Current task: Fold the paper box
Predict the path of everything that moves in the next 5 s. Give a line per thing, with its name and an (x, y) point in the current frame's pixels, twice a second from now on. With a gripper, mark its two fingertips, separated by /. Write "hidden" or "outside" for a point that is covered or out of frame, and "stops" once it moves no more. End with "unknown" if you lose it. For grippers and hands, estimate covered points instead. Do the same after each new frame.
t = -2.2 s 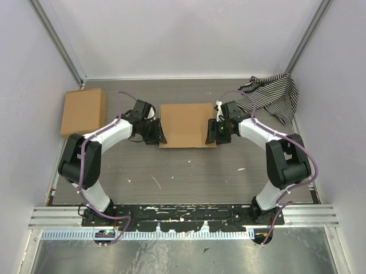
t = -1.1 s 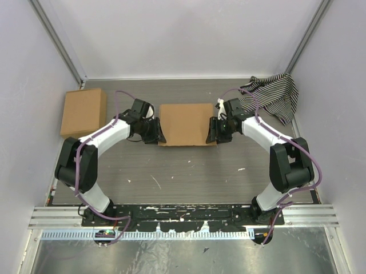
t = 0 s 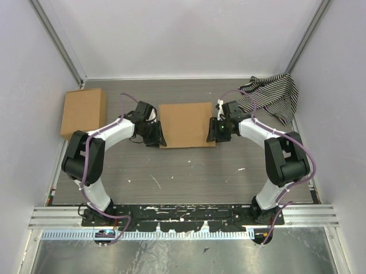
robot's left gripper: (160, 146)/(166, 145) (161, 144)/(166, 143) (161, 140)/(166, 139) (159, 143)/(165, 141) (158, 141)/(163, 140) (157, 139)/(165, 137) (156, 139)/(164, 137) (153, 135)/(163, 133) (154, 133)/(164, 131) (158, 134)/(166, 133) (159, 136)/(166, 135)

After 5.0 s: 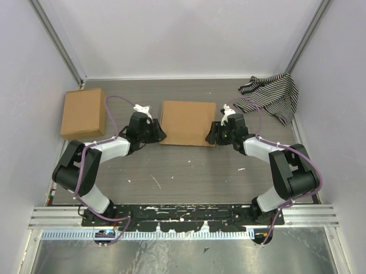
robot's left gripper: (159, 136)/(166, 135) (160, 139)/(165, 138) (160, 138)/(165, 137) (159, 141)/(164, 140) (158, 142)/(163, 141) (158, 140)/(163, 139) (158, 141)/(163, 140) (158, 141)/(162, 140) (154, 139)/(158, 139) (172, 120)/(179, 118) (182, 121)/(188, 120)
robot's right gripper: (206, 139)/(215, 139) (207, 138)/(215, 139) (206, 139)/(214, 140) (205, 140)/(214, 141) (205, 140)/(213, 142) (205, 140)/(213, 142) (206, 142)/(215, 144) (209, 144)/(215, 145) (212, 145)/(215, 145) (203, 144)/(203, 144) (200, 137)/(200, 137)

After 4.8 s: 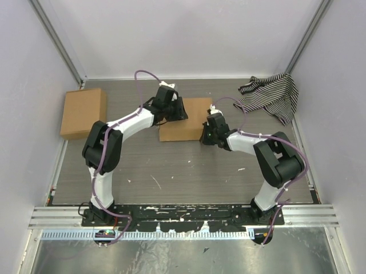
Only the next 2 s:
robot's left gripper: (180, 118)/(187, 117) (184, 121)/(190, 120) (185, 122)/(189, 122) (179, 126)/(186, 126) (157, 118)/(169, 117)
robot's right gripper: (201, 140)/(201, 140) (191, 136)/(191, 136) (179, 137)/(179, 137) (184, 136)/(184, 136) (200, 118)/(217, 118)

